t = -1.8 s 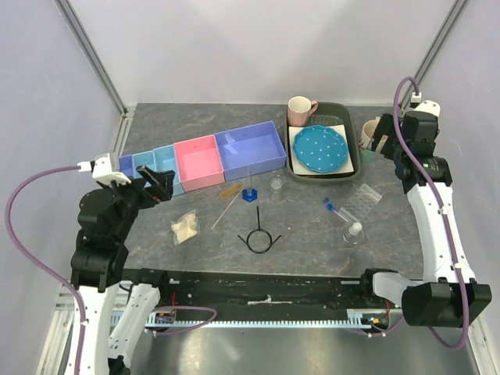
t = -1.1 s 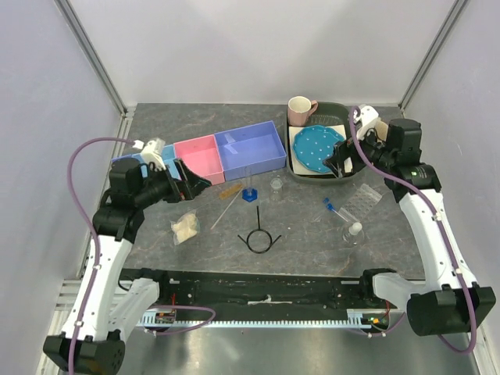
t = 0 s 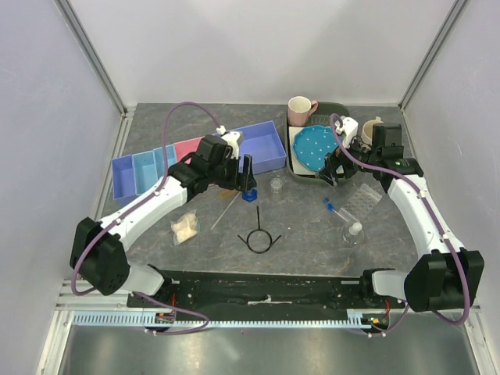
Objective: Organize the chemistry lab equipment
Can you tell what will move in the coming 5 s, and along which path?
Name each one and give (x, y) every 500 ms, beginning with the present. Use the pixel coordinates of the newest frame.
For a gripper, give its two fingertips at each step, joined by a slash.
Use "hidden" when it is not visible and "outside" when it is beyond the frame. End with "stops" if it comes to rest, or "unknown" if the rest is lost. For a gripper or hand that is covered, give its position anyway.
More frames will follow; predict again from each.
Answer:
graduated cylinder with blue base: (249, 185) (249, 185) (249, 185) (255, 169) (256, 143) (260, 141) (261, 145) (260, 148) (257, 150) stops
robot's left gripper: (236, 180)/(255, 184) (242, 170)/(256, 174) (248, 171)/(252, 173) (250, 161)/(255, 163) (247, 124)/(252, 124) (246, 131)/(250, 129) (250, 136)/(253, 133) (243, 146)/(252, 139) (235, 148)/(246, 139) (227, 140)/(239, 131) (199, 142)/(219, 135)
robot's right gripper: (317, 174)/(332, 156) (315, 177)/(330, 159) (315, 176)/(329, 159) (315, 177)/(329, 160) (314, 179)/(328, 162) (313, 181)/(327, 164) (313, 181)/(327, 164) (313, 182)/(327, 164) (313, 184)/(327, 166) (313, 184)/(327, 167) (322, 197)/(333, 175)

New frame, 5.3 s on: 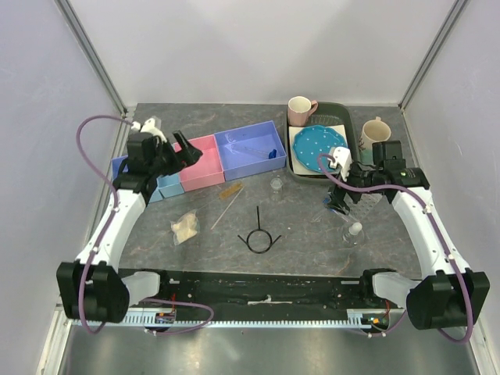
small clear glass jar: (277, 186) (277, 186) (277, 186) (276, 186) (275, 186) (263, 166) (246, 146) (241, 151) hidden hidden hidden
robot's left gripper: (181, 161)/(201, 153) (184, 181)/(203, 174) (177, 184)/(198, 177) (176, 188)/(196, 181) (175, 189)/(196, 181) (174, 191)/(195, 183) stops
robot's right gripper: (325, 204)/(334, 181) (302, 207)/(308, 184) (271, 192)/(281, 172) (270, 196)/(280, 178) (273, 192)/(277, 184) (259, 168)/(264, 158) (241, 145)/(247, 136) (235, 154)/(241, 145) (234, 162)/(239, 153) stops

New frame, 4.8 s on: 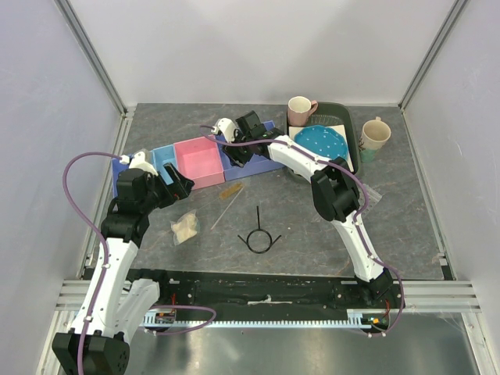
robot's left gripper: (170, 191)/(191, 182) (170, 190)/(191, 182) (169, 191)/(191, 182) (175, 180)/(196, 173) (229, 190)/(246, 193) (298, 226)/(314, 245) (286, 201)/(305, 222) (236, 187)/(260, 203) (218, 192)/(243, 204) stops
robot's right gripper: (233, 162)/(238, 153) (233, 163)/(238, 153) (228, 164)/(238, 145) (230, 149)/(240, 127) (288, 159)/(301, 138) (332, 154)/(354, 144) (357, 207)/(363, 180) (348, 245)/(334, 220) (353, 249)/(339, 225) (359, 246)/(346, 223) (360, 245)/(349, 223)

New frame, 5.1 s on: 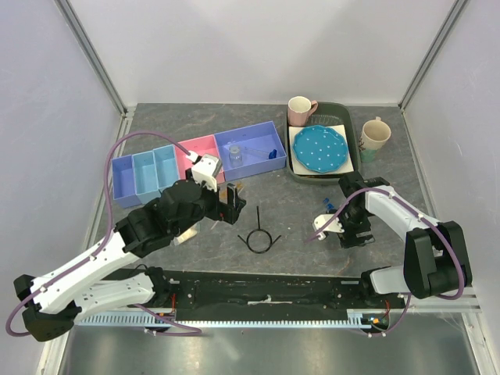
round glass flask with white cap: (353, 234) (339, 214) (291, 148) (267, 143) (264, 141) stops
robot's left gripper: (218, 190)/(244, 200) (218, 186)/(244, 196) (206, 180)/(233, 188) (194, 177)/(223, 183) (190, 176)/(219, 181) (190, 176)/(219, 180) (191, 176)/(220, 181) (197, 179)/(225, 182) (212, 199)/(238, 201) (216, 202)/(240, 204) (221, 197)/(245, 199)
robot's right gripper: (360, 245)/(349, 224) (337, 225)/(331, 203) (290, 160)/(292, 140) (266, 151)/(273, 133) (261, 148)/(269, 131) (259, 147)/(269, 128) (257, 144)/(267, 125) (256, 135)/(268, 114) (271, 175)/(280, 153) (309, 203)/(318, 184) (310, 221)/(317, 203)

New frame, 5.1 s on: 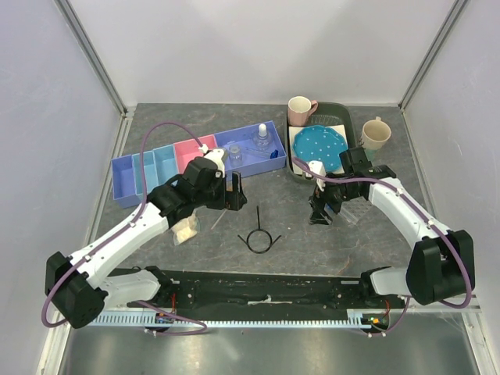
black ring tripod stand: (259, 236) (259, 236) (259, 236) (259, 236) (258, 236) (256, 237) (231, 178) (201, 156) (201, 160) stops
robot's left gripper: (222, 197)/(245, 200) (228, 211)/(246, 217) (229, 222)/(244, 229) (235, 233)/(251, 239) (238, 233)/(249, 237) (242, 234)/(242, 234) (215, 180)/(215, 180) (184, 156)/(184, 156) (189, 162)/(189, 162) (181, 155)/(198, 151) (204, 167)/(222, 166)
robot's right gripper: (309, 222)/(314, 203) (298, 234)/(297, 211) (294, 233)/(293, 210) (291, 230)/(291, 207) (291, 230)/(291, 208) (291, 230)/(291, 208) (292, 229)/(293, 207) (292, 228)/(294, 206) (293, 226)/(296, 205) (293, 225)/(296, 203) (291, 218)/(295, 197)

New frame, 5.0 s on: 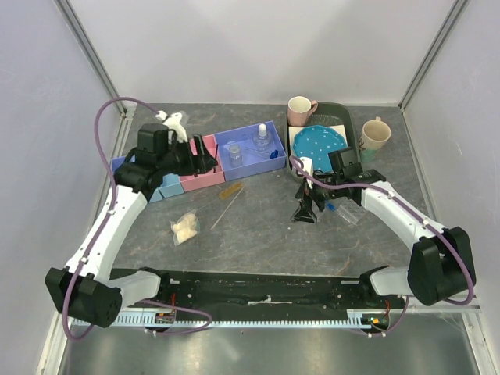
thin glass stirring rod: (227, 209) (227, 209) (227, 209) (227, 209) (228, 209) (232, 213) (248, 202) (262, 177) (260, 160) (257, 157) (255, 154)
robot's left gripper: (199, 164)/(217, 163) (226, 205)/(239, 207) (223, 215)/(232, 217) (224, 213)/(234, 215) (223, 213)/(229, 215) (229, 215)/(229, 215) (248, 213)/(248, 213) (263, 182)/(263, 182) (262, 166)/(262, 166) (259, 163)/(259, 163) (256, 163)/(262, 159)
robot's right gripper: (291, 218)/(295, 197) (291, 218)/(295, 198) (292, 217)/(297, 197) (292, 217)/(297, 197) (292, 217)/(297, 197) (291, 217)/(297, 197) (285, 216)/(292, 199) (267, 187)/(274, 183) (260, 184)/(263, 183) (259, 181)/(259, 181) (256, 178)/(256, 178)

